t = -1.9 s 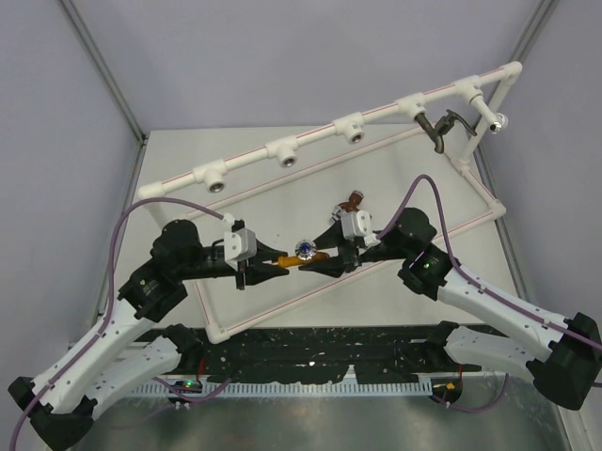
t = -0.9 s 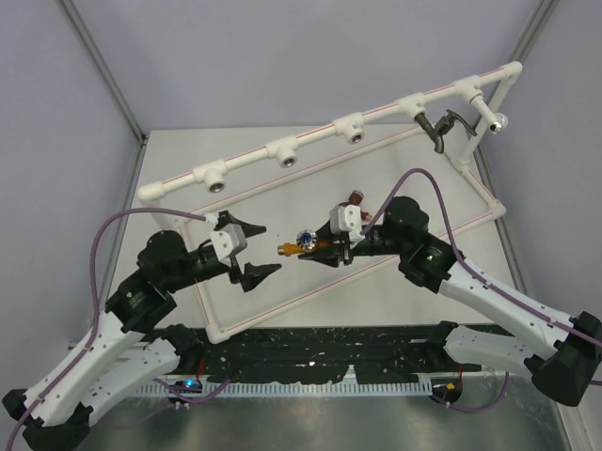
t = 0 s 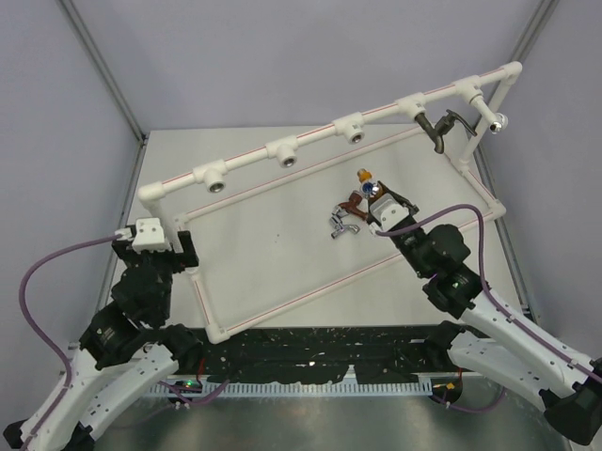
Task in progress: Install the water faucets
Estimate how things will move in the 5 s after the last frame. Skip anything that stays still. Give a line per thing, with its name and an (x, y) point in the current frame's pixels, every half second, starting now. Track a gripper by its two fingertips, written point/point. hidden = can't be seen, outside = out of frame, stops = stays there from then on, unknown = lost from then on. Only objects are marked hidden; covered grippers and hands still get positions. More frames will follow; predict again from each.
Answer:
orange faucet: (371, 189) (374, 181) (367, 174) (360, 167) (359, 168) (358, 168) (358, 168) (360, 164) (360, 164) (360, 162) (362, 157)
robot's left gripper: (144, 235)/(185, 230) (143, 219)/(172, 209) (156, 214)/(167, 211) stops
robot's right gripper: (369, 189)/(378, 181) (375, 175)/(384, 167) (367, 161)/(370, 155) (368, 153)/(370, 147) (368, 153)/(369, 147) (373, 151)/(373, 146) (365, 154)/(365, 148) (369, 152)/(370, 145) (368, 153)/(371, 145) (365, 154)/(371, 146) (362, 154)/(370, 146)

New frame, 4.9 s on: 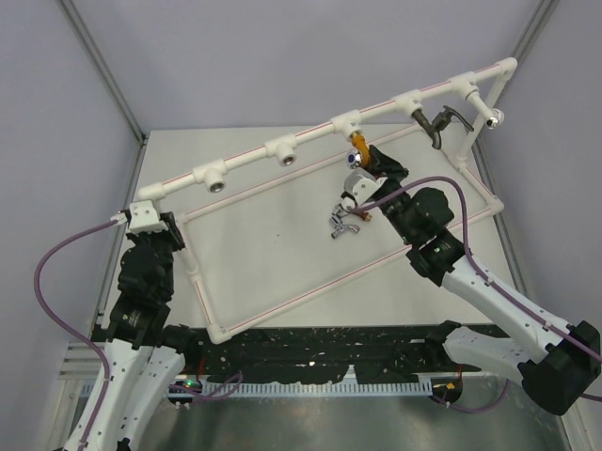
orange faucet: (361, 158) (364, 155) (368, 152) (371, 154) (372, 155) (374, 154) (376, 153) (376, 153) (375, 156) (367, 173) (351, 204)
robot's right gripper: (362, 154)/(370, 146) (361, 154)/(370, 146) (359, 153)/(370, 146) (358, 155)/(369, 150) (356, 158)/(365, 155) (357, 154)/(365, 153) (358, 150)/(364, 152) (358, 149)/(360, 153) (359, 147)/(360, 153) (364, 154)/(366, 158) (335, 212)/(341, 211)

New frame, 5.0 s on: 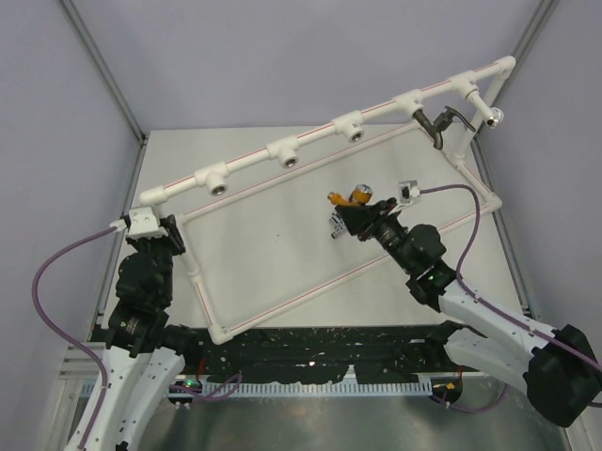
orange faucet: (353, 202) (313, 248) (319, 251) stops
brown faucet: hidden (353, 206) (353, 206) (353, 206) (350, 202) (349, 201) (353, 219) (325, 226) (310, 238) (312, 236) (314, 235)
chrome faucet: (342, 225) (342, 225) hidden (342, 224) (342, 225) (342, 225) (351, 242) stops
robot's left gripper: (160, 217)/(171, 215) (150, 223)/(186, 220) (159, 243)/(200, 253) (223, 256)/(249, 277) (224, 256)/(249, 277) (224, 256)/(249, 276) (235, 258)/(257, 274) (256, 260)/(274, 274) (285, 256)/(300, 264) (308, 252)/(310, 254) (299, 245)/(303, 248)
robot's right gripper: (338, 207)/(344, 205) (304, 255)/(311, 252) (310, 240)/(331, 229) (343, 205)/(364, 204) (341, 189)/(359, 195) (342, 191)/(352, 195) (344, 205)/(355, 208) (317, 212)/(325, 210) (300, 225)/(307, 219) (306, 224)/(315, 217) (307, 227)/(322, 218)

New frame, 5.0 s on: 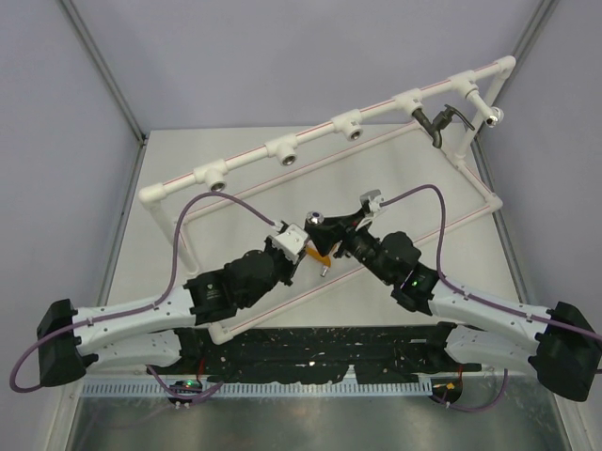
brown faucet: (314, 235) (315, 234) (309, 238) (305, 234) (309, 235) (317, 233) (321, 236) (322, 246) (316, 239) (306, 225) (300, 224)
robot's left gripper: (299, 245)/(303, 248) (299, 245)/(303, 248) (289, 249)/(294, 253) (280, 247)/(285, 250) (285, 248)/(290, 252) (289, 249)/(298, 258) (274, 238)/(295, 272) (297, 214)/(316, 250) (318, 222)/(328, 250) (314, 225)/(318, 234) (279, 222)/(283, 231)
robot's right gripper: (307, 227)/(322, 218) (307, 224)/(318, 219) (320, 218)/(335, 211) (312, 224)/(327, 217) (298, 235)/(310, 228) (301, 228)/(309, 225) (316, 228)/(318, 217) (315, 250)/(309, 238) (316, 251)/(309, 239) (320, 241)/(313, 226) (329, 230)/(333, 208)

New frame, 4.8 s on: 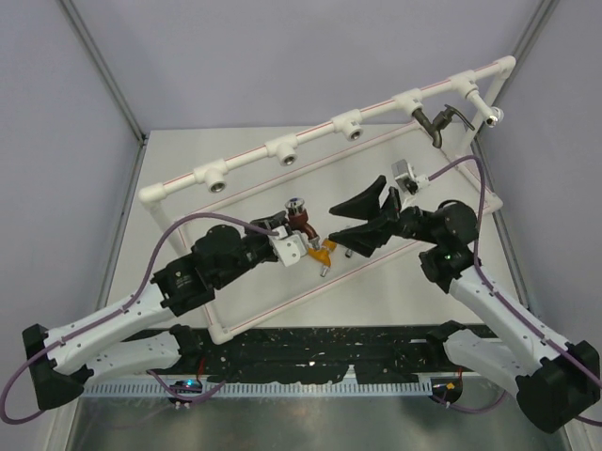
brown faucet: (300, 222) (300, 229) (301, 235) (306, 240) (307, 251) (308, 255) (311, 252) (311, 250) (311, 251) (311, 251) (321, 243)
robot's left gripper: (285, 215)/(290, 224) (276, 234)/(279, 243) (278, 238)/(282, 247) (260, 232)/(276, 260) (276, 244)/(288, 277) (291, 257)/(297, 277) (297, 259)/(300, 269) (299, 258)/(302, 268) (298, 257)/(302, 267) (297, 258)/(301, 268) (275, 240)/(291, 267)
robot's right gripper: (330, 234)/(330, 209) (311, 248)/(317, 232) (296, 254)/(300, 244) (306, 251)/(308, 246) (308, 261)/(309, 255) (309, 264)/(309, 257) (308, 269)/(307, 257) (302, 268)/(299, 256) (300, 266)/(299, 256) (300, 264)/(299, 257) (315, 248)/(316, 240)

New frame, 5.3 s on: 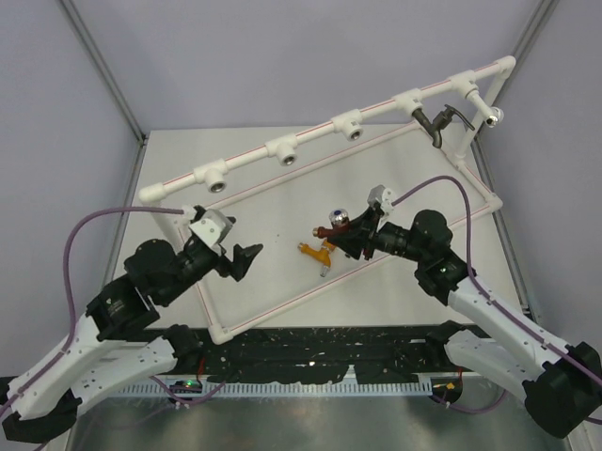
brown faucet: (340, 229) (372, 199) (373, 187) (375, 175) (371, 169) (363, 165) (360, 163) (360, 161) (359, 160) (358, 157) (358, 150)
robot's left gripper: (236, 219)/(262, 243) (152, 234)/(189, 239) (142, 228)/(181, 224) (145, 220)/(179, 213) (160, 217)/(170, 215) stops
robot's right gripper: (329, 238)/(332, 230) (361, 202)/(370, 194) (369, 178)/(378, 170) (372, 165)/(381, 157) (370, 161)/(378, 153) (365, 151)/(370, 145) (364, 150)/(368, 144) (363, 149)/(367, 142) (364, 147)/(366, 140) (362, 148)/(367, 140) (356, 146)/(365, 138)

